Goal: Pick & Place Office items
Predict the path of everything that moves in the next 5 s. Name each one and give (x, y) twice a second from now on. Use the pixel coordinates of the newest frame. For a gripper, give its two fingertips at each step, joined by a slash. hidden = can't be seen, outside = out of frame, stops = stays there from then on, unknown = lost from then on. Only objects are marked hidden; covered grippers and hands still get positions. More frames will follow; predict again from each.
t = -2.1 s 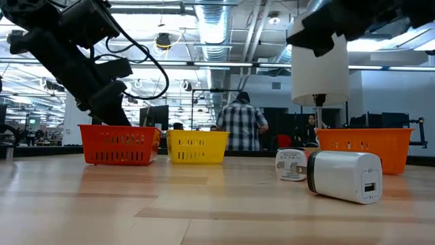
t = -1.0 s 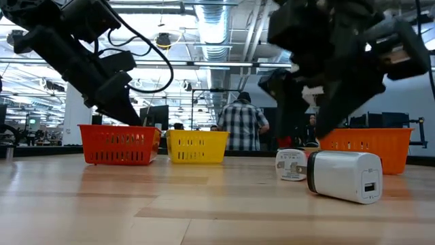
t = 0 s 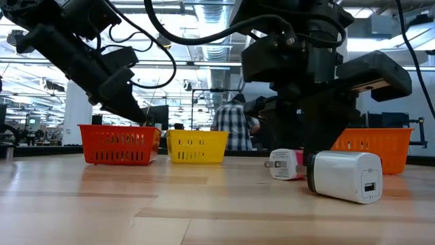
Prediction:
white and pink charger: (288, 165) (249, 132) (211, 99) hidden hidden hidden hidden hidden hidden hidden hidden
robot's left gripper: (141, 121)/(145, 121) (143, 119)/(146, 119) (144, 119)/(147, 119) (144, 118)/(147, 118) (146, 117)/(149, 116) (149, 114)/(153, 113) (153, 90)/(155, 86) (149, 75)/(150, 69) (167, 34)/(167, 25) (137, 66)/(133, 49) outside
robot's right gripper: (304, 175)/(286, 173) (243, 107)/(231, 109) (208, 96)/(205, 95) (203, 107)/(202, 107) (198, 110)/(198, 110) (210, 111)/(208, 112) (246, 53)/(241, 58) (289, 44)/(283, 50) (331, 13)/(320, 21) (317, 24)/(307, 32) (295, 31)/(283, 44)

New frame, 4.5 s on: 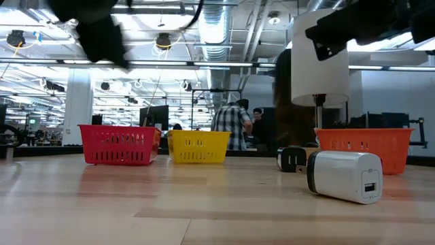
black rectangular block: hidden hidden hidden hidden hidden hidden (107, 72) (131, 67) (148, 39) (163, 42) (178, 45)
robot's left gripper: (137, 66)/(133, 49) outside outside outside outside outside (98, 88)/(94, 68) (124, 81)/(120, 60) (149, 55)/(147, 26) (173, 45)/(174, 14) (179, 42)/(181, 6)
robot's right gripper: (317, 24)/(307, 32) (295, 31)/(283, 44) (281, 31)/(269, 43) (273, 37)/(263, 49) (273, 38)/(263, 47) (258, 52)/(247, 49) (197, 53)/(186, 43) (174, 43)/(161, 30) (167, 27)/(156, 13) (165, 23)/(158, 15) (162, 19)/(159, 15)

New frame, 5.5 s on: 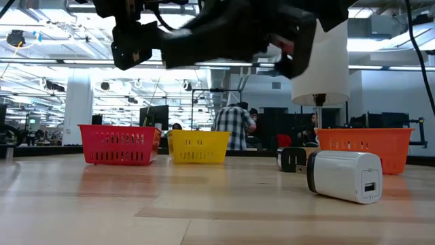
black rectangular block: (193, 48) (260, 77) (339, 80) (357, 119) hidden hidden hidden hidden hidden hidden hidden
orange basket: (364, 150) (364, 150) (364, 150) (364, 150) (368, 150) (371, 151) stops
robot's left gripper: (183, 45)/(186, 5) (188, 48)/(189, 11) (202, 63)/(208, 40) (203, 64)/(208, 40) (202, 63)/(208, 39) stops
robot's right gripper: (173, 45)/(169, 42) (243, 100)/(239, 96) (332, 88)/(329, 87) (341, 117)/(341, 115) (363, 142)/(362, 139) (373, 139)/(370, 135) (375, 102)/(369, 98) outside/(418, 42) outside outside outside

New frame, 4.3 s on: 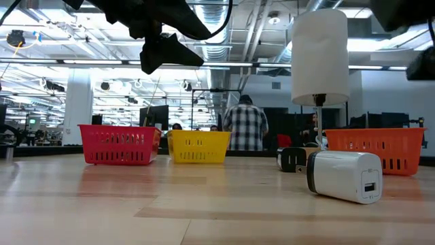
black wristwatch: hidden hidden hidden hidden (331, 23) (271, 44) (228, 46) (228, 54) (226, 59) (224, 47) (222, 40)
robot's left gripper: (203, 62)/(209, 38) (203, 62)/(209, 38) (204, 61)/(210, 36) (206, 58)/(210, 35) (211, 51)/(210, 33) (220, 24)/(217, 14) (215, 35)/(218, 31) (205, 38)/(208, 37) (202, 43)/(205, 42) (200, 56)/(204, 55) (208, 46)/(212, 42)
robot's right gripper: outside outside outside outside (344, 22)/(343, 23) (254, 28)/(253, 29) (209, 11)/(208, 13) (207, 20)/(206, 22) (209, 33)/(208, 34) (206, 22)/(206, 24) (205, 13)/(205, 14)

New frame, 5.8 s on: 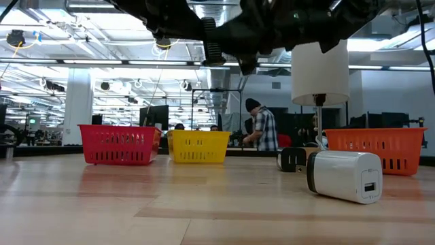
black charger: (292, 159) (292, 159) (292, 159) (292, 159) (292, 159) (292, 159) (292, 159) (292, 159) (301, 159) stops
black wristwatch: (213, 42) (174, 83) (143, 99) hidden hidden hidden hidden hidden hidden hidden hidden
robot's left gripper: (213, 37)/(214, 36) (182, 81)/(182, 82) (146, 98)/(146, 98) (130, 125)/(131, 126) (145, 106)/(151, 106) (166, 88)/(171, 85) (169, 86)/(174, 82) stops
robot's right gripper: (206, 35)/(205, 41) (213, 54)/(211, 65) (221, 68)/(218, 79) (221, 67)/(219, 78) (222, 73)/(220, 84) (231, 81)/(224, 88) (270, 97)/(247, 101) (308, 141)/(274, 134) (304, 177)/(271, 168) (293, 149)/(266, 145) (310, 148)/(286, 148)

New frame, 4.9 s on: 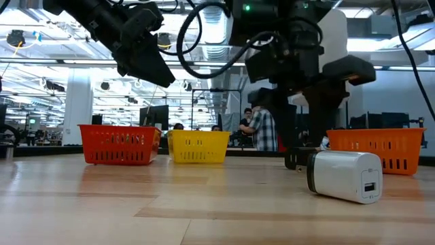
black charger: (300, 159) (302, 159) (304, 152) (269, 129) (235, 106) (214, 92) hidden hidden hidden hidden hidden
robot's left gripper: (169, 85)/(173, 82) (169, 86)/(173, 82) (170, 85)/(174, 81) (172, 84)/(175, 79) (172, 83)/(176, 78) (168, 58)/(171, 50) (166, 55)/(169, 47) stops
robot's right gripper: (312, 147)/(286, 148) (303, 148)/(283, 148) (311, 165)/(296, 164) (315, 172)/(305, 171) (269, 133)/(262, 135) (198, 100)/(198, 100) (193, 131)/(194, 130) (195, 131)/(196, 130) (219, 124)/(219, 125) (254, 112)/(252, 115) (307, 98)/(299, 102)

